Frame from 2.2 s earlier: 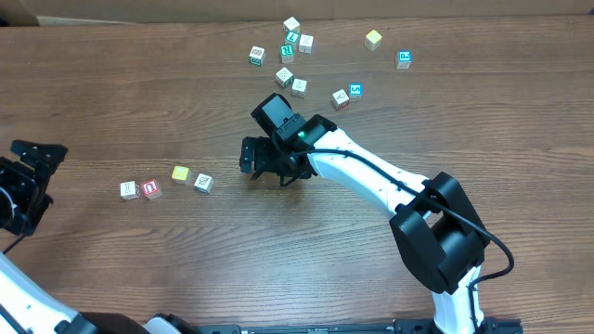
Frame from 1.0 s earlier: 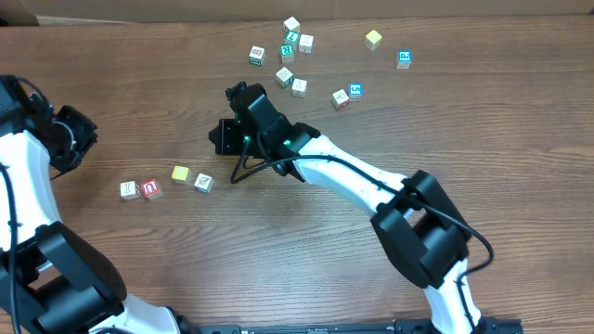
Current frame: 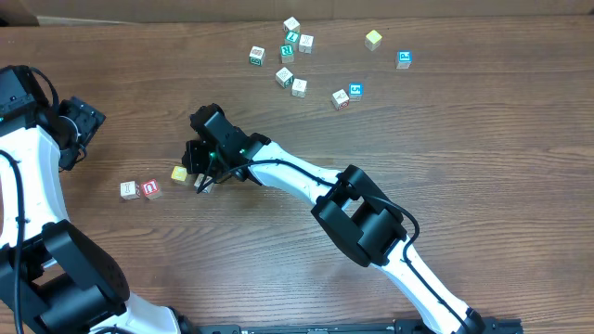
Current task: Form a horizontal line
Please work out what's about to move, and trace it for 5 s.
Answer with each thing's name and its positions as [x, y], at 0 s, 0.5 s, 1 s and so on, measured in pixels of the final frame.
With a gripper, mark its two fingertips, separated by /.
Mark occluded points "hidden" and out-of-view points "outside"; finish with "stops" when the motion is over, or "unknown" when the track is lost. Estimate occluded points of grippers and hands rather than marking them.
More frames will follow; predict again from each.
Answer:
white picture block: [130, 190] [130, 190] [130, 190] [130, 190] [130, 190] [130, 190] [132, 190] [138, 187] [143, 185] [147, 184] [148, 185]
yellow-topped block: [180, 175] [178, 178] [173, 189] stops
robot's left gripper: [76, 150]/[96, 120] [74, 154]/[96, 120] [71, 176]/[99, 137] [83, 197]/[84, 197] [95, 203]/[95, 203] [108, 198]/[108, 198] [120, 189]/[120, 189] [124, 186]/[124, 186] [132, 180]/[132, 180] [136, 179]/[136, 179] [138, 181]/[138, 181]
robot's right gripper: [187, 160]/[187, 160] [183, 167]/[183, 167] [180, 178]/[180, 178] [213, 159]/[214, 159] [256, 170]/[259, 170] [236, 188]/[236, 188] [224, 193]/[224, 193] [218, 194]/[218, 194] [218, 195]/[218, 194] [211, 198]/[212, 198] [208, 202]/[208, 202]

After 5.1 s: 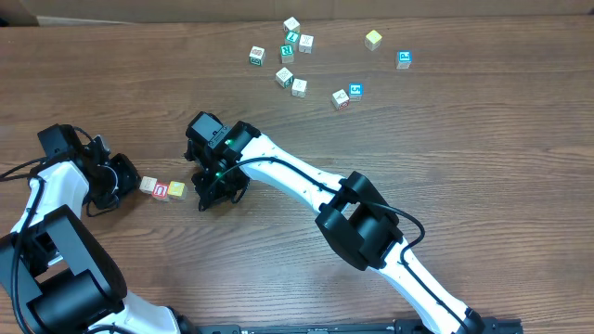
robot's left gripper: [138, 182]/[138, 181] [140, 185]/[140, 185] [139, 184]/[139, 184] [139, 183]/[139, 183] [138, 182]/[138, 182] [138, 182]/[138, 182] [138, 182]/[138, 182] [138, 182]/[138, 182] [118, 171]/[118, 171] [147, 201]/[147, 201] [153, 213]/[153, 213]
robot's right gripper: [207, 203]/[207, 203] [205, 205]/[205, 205] [207, 212]/[207, 212] [217, 182]/[217, 182] [213, 185]/[213, 185] [208, 190]/[208, 190] [208, 185]/[208, 185] [216, 186]/[216, 186] [243, 182]/[243, 182] [263, 171]/[263, 171] [265, 170]/[265, 170]

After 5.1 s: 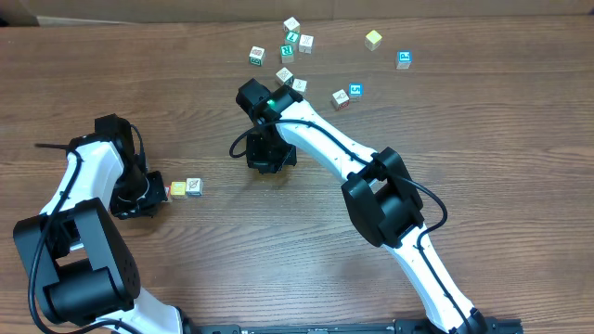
robot's left gripper: [153, 213]/[153, 213] [160, 209]/[160, 209] [162, 204]/[163, 204] [162, 202]/[163, 202] [163, 203]/[163, 203] [167, 208]/[167, 208] [164, 159]/[164, 159] [132, 165]/[132, 165] stops
robot's right gripper: [265, 170]/[265, 170] [265, 170]/[265, 170] [265, 170]/[265, 170] [265, 170]/[265, 170] [265, 170]/[265, 170] [264, 170]/[264, 170] [224, 148]/[224, 148] [198, 153]/[198, 153] [196, 151]/[196, 151] [200, 159]/[201, 159] [197, 164]/[197, 164]

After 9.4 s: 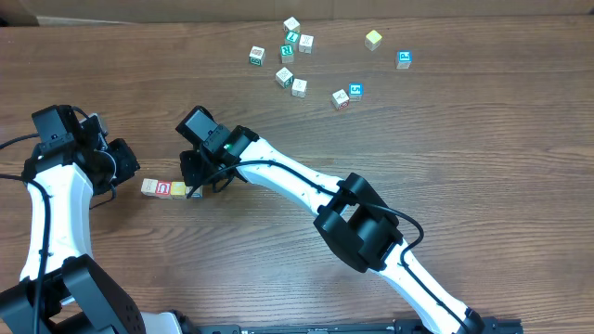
robot's left gripper: [130, 166]/[131, 165] [130, 166]/[131, 165] [130, 166]/[131, 165] [130, 166]/[131, 165] [130, 166]/[131, 165] [130, 166]/[131, 165] [130, 166]/[131, 165] [130, 166]/[131, 165] [130, 166]/[131, 165] [126, 156]/[126, 156] [152, 157]/[152, 157]
robot's right gripper: [191, 176]/[191, 176] [191, 177]/[191, 177] [190, 177]/[190, 177] [220, 157]/[220, 157] [226, 185]/[226, 185] [215, 186]/[215, 186] [210, 186]/[210, 186] [206, 190]/[206, 190] [203, 191]/[203, 191] [237, 182]/[237, 182] [249, 179]/[249, 179]

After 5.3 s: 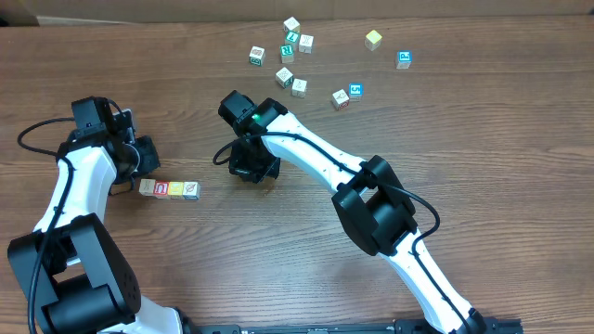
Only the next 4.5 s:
robot's left gripper: [148, 162]/[148, 162] [151, 168]/[152, 168] [154, 172]/[154, 172] [154, 169]/[154, 169] [155, 172]/[156, 172] [156, 174]/[156, 173] [159, 165]/[161, 164] [167, 160]/[167, 160] [158, 147]/[159, 147] [134, 136]/[134, 136]
robot's right gripper: [249, 179]/[249, 179] [250, 179]/[250, 179] [251, 180]/[251, 180] [251, 180]/[251, 180] [251, 180]/[251, 180] [251, 180]/[251, 180] [251, 180]/[251, 180] [251, 180]/[251, 180] [248, 182]/[248, 182] [228, 186]/[228, 186]

